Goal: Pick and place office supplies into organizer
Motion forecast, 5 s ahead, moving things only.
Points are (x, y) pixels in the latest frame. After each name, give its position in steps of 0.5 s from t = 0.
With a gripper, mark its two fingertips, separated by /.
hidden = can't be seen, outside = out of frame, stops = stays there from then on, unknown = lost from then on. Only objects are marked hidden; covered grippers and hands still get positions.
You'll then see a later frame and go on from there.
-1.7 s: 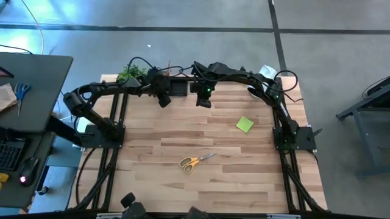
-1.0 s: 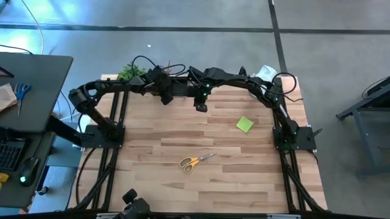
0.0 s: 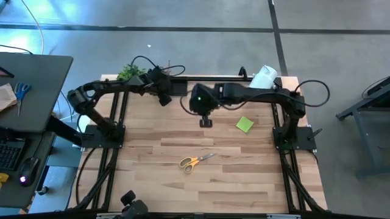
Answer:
yellow-handled scissors: (194, 162) (194, 162) (194, 162) hidden hidden hidden (191, 159) (194, 136) (235, 119) (226, 111) (222, 111)
robot's left gripper: (164, 90)/(166, 92) (167, 84)/(168, 86) (175, 98)/(175, 102) (174, 113)/(174, 117) (169, 112)/(170, 115) (169, 112)/(169, 116) (167, 113)/(167, 116) (161, 112)/(162, 116) (176, 117)/(176, 121) (199, 120)/(199, 124) (199, 113)/(199, 118)
robot's right gripper: (196, 112)/(196, 112) (199, 129)/(199, 129) (188, 150)/(188, 150) (184, 157)/(184, 156) (185, 161)/(183, 156) (188, 162)/(188, 162) (181, 158)/(181, 158) (188, 131)/(188, 131) (232, 109)/(232, 109) (226, 103)/(226, 102) (219, 103)/(219, 102)

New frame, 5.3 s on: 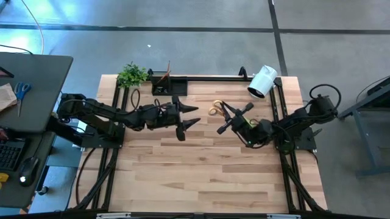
yellow-handled scissors: (220, 111) (219, 112) (218, 113) (216, 114) (213, 113) (210, 111) (192, 94) (170, 74) (162, 68) (164, 71) (166, 75)
robot's left gripper: (198, 108)/(200, 118) (207, 109)/(211, 121) (208, 110)/(211, 119) (208, 110)/(210, 118) (208, 113)/(208, 113) (207, 111)/(207, 112) (185, 89)/(185, 89) (163, 66)/(163, 66) (156, 64)/(156, 64) (155, 67)/(158, 70) (163, 70)/(165, 73)
robot's right gripper: (221, 103)/(221, 103) (223, 102)/(223, 102) (219, 106)/(219, 105) (217, 107)/(217, 107) (215, 108)/(216, 108) (215, 109)/(217, 106) (219, 108)/(222, 104) (221, 110)/(225, 107) (223, 111)/(227, 108) (222, 111)/(226, 108) (225, 109)/(229, 106)

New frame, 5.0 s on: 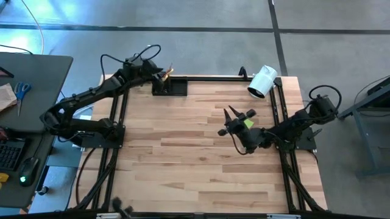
robot's left gripper: (163, 70)/(165, 73) (184, 90)/(184, 94) (183, 93)/(183, 98) (183, 95)/(183, 99) (183, 97)/(183, 101) (184, 95)/(183, 99) (184, 86)/(184, 90) (179, 77)/(179, 83) stops
robot's right gripper: (225, 109)/(229, 106) (215, 113)/(218, 110) (227, 117)/(229, 114) (242, 126)/(244, 123) (250, 127)/(254, 125) (249, 131)/(252, 129) (245, 129)/(249, 128) (247, 129)/(251, 129) (245, 130)/(249, 130) (246, 129)/(250, 129) (250, 128)/(250, 128)

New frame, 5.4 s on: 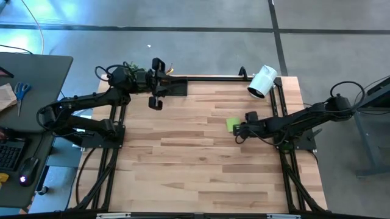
green sticky note pad: (233, 124) (219, 115) (206, 103) (190, 86) (184, 82) (180, 82) (177, 80) (177, 83) (177, 88) stops
robot's left gripper: (178, 78)/(178, 84) (175, 89)/(174, 94) (167, 95)/(166, 100) (167, 100)/(166, 104) (167, 96)/(167, 100) (167, 95)/(167, 100) (167, 95)/(167, 99) (167, 95)/(167, 99) (167, 95)/(167, 99) (167, 95)/(167, 100) (169, 99)/(170, 103)
robot's right gripper: (240, 125)/(240, 125) (227, 114)/(227, 114) (212, 102)/(212, 102) (197, 85)/(197, 85) (189, 72)/(189, 72) (188, 81)/(188, 81) (186, 81)/(186, 81) (185, 82)/(185, 82) (181, 84)/(186, 83) (180, 88)/(184, 85) (202, 87)/(205, 83)

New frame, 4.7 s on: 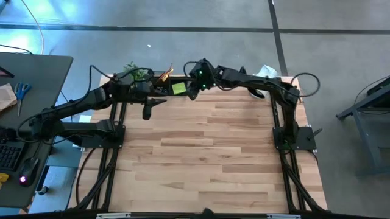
robot's left gripper: (166, 96)/(167, 100) (172, 99)/(173, 102) (172, 102)/(171, 106) (158, 101)/(158, 106) (162, 115)/(161, 119) (160, 122)/(160, 122) (160, 121)/(160, 121) (153, 121)/(153, 121) stops
robot's right gripper: (186, 89)/(190, 85) (208, 97)/(210, 94) (224, 107)/(225, 106) (243, 113)/(243, 112) (244, 119)/(244, 119) (243, 115)/(243, 115) (243, 115)/(243, 115) (244, 115)/(244, 115) (243, 117)/(243, 117) (244, 117)/(244, 117) (245, 119)/(245, 119)

